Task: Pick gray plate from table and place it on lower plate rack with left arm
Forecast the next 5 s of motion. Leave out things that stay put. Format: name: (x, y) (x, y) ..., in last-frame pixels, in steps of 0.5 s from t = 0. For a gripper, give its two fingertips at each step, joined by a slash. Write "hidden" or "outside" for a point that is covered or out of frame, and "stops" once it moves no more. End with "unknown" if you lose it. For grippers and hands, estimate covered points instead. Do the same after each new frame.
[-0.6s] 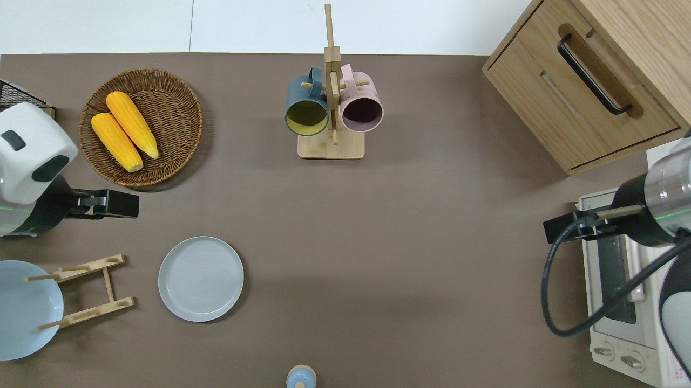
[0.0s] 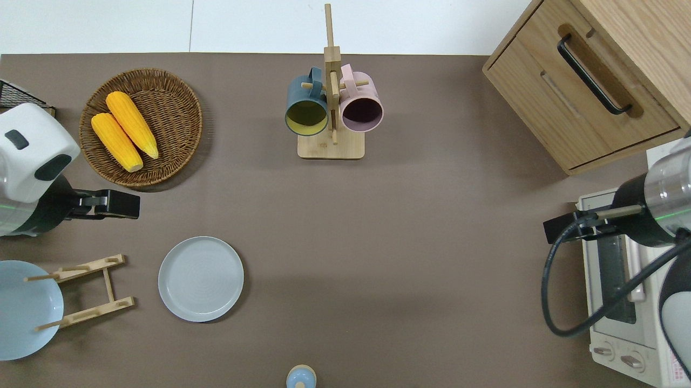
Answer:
gray plate: (201, 279) (201, 279) (201, 279) (201, 279) (201, 279) (201, 279) (198, 272) (194, 263) (190, 254) (142, 260) (95, 266)
left gripper: (139, 200)/(139, 212) (153, 209)/(153, 219) (167, 217)/(167, 226) (177, 228)/(176, 236) (184, 241)/(183, 249) (191, 254)/(189, 263) (184, 252)/(182, 261) (174, 246)/(171, 255) (164, 240)/(161, 249) (124, 243)/(120, 252) (84, 246)/(80, 254)

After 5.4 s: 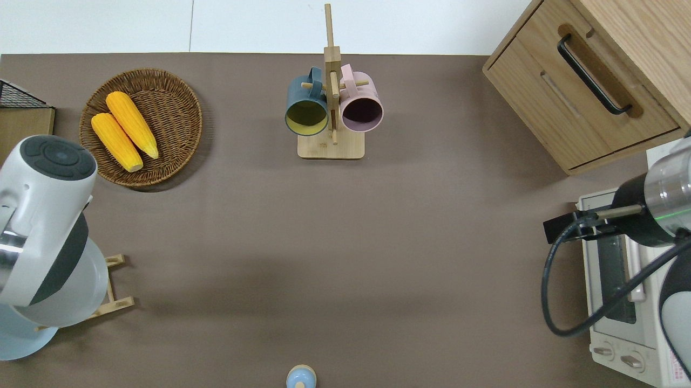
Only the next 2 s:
gray plate: (59, 277) (63, 282) (67, 285) (72, 287) (76, 289)
left gripper: (39, 259)/(35, 266) (32, 277)/(25, 283) (53, 268)/(47, 275) (90, 244)/(85, 255) (126, 221)/(123, 234)

